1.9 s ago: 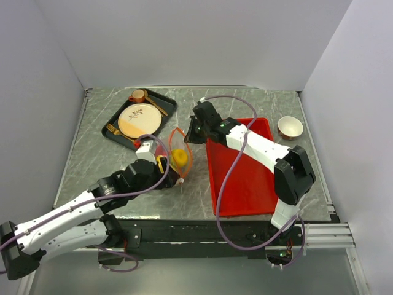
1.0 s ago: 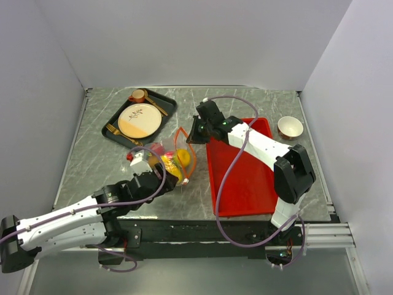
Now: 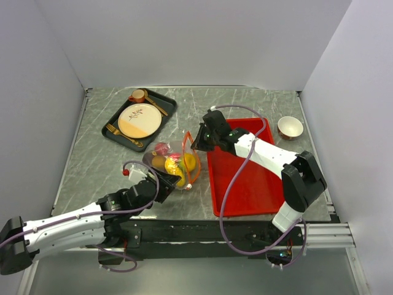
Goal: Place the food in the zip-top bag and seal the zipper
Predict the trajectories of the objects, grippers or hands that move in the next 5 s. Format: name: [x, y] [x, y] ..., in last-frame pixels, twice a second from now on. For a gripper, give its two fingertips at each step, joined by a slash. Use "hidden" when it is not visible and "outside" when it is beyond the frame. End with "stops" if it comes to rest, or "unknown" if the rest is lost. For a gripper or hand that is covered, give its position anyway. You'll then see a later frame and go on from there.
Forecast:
robot's left gripper: [173, 186]/[180, 177] [177, 190]/[182, 180] [180, 189]/[183, 181] [178, 184]/[179, 182] [175, 185]/[175, 185] stops
robot's right gripper: [192, 147]/[192, 147] [192, 147]/[192, 147] [191, 148]/[191, 148] [190, 150]/[190, 150] [192, 151]/[192, 151] [198, 151]/[210, 155] [192, 190]/[199, 193] [180, 192]/[186, 194] [179, 187]/[182, 188] stops

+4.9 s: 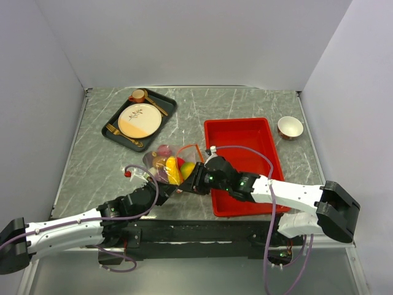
robot's left gripper: [177, 185]/[177, 185] [177, 185]/[177, 185] [178, 185]/[178, 185] [178, 185]/[178, 185] [178, 186]/[178, 185] [178, 186]/[178, 186] [177, 188]/[177, 188] [177, 190]/[177, 190] [176, 190]/[176, 190] [172, 193]/[172, 193] [171, 193]/[171, 193]
robot's right gripper: [179, 186]/[183, 188] [178, 187]/[183, 189] [179, 189]/[183, 191] [180, 190]/[181, 191] [180, 189]/[181, 190] [181, 188]/[182, 189] [185, 186]/[186, 187] [188, 184]/[190, 185] [196, 177]/[197, 178] [205, 170]/[207, 171] [196, 173]/[202, 175]

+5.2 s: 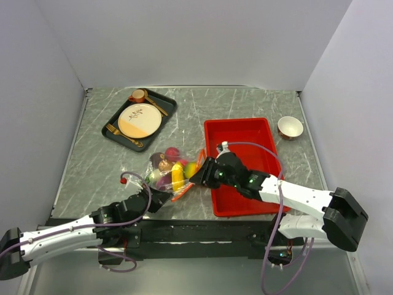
robot's left gripper: [171, 193]/[171, 193] [171, 191]/[171, 191] [170, 192]/[170, 192] [170, 191]/[170, 191] [171, 191]/[171, 191] [171, 191]/[171, 191] [168, 192]/[168, 192] [165, 192]/[165, 192] [163, 191]/[163, 191] [161, 191]/[161, 191] [163, 193]/[166, 190]
robot's right gripper: [190, 179]/[195, 181] [190, 179]/[195, 182] [192, 180]/[197, 183] [192, 180]/[197, 182] [191, 181]/[193, 181] [192, 178]/[194, 178] [199, 172]/[200, 172] [202, 166]/[203, 166] [208, 160]/[209, 160] [212, 154]/[213, 155] [212, 152]/[214, 153]

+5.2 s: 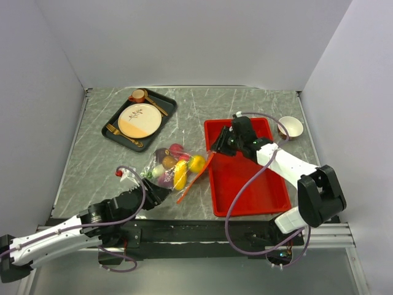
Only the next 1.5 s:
robot's left gripper: [163, 193]/[170, 189] [149, 185]/[164, 180] [155, 162]/[177, 159] [124, 128]/[145, 120]
robot's right gripper: [211, 148]/[217, 151] [225, 140]/[242, 146] [244, 151]/[264, 158] [250, 151]/[269, 160]

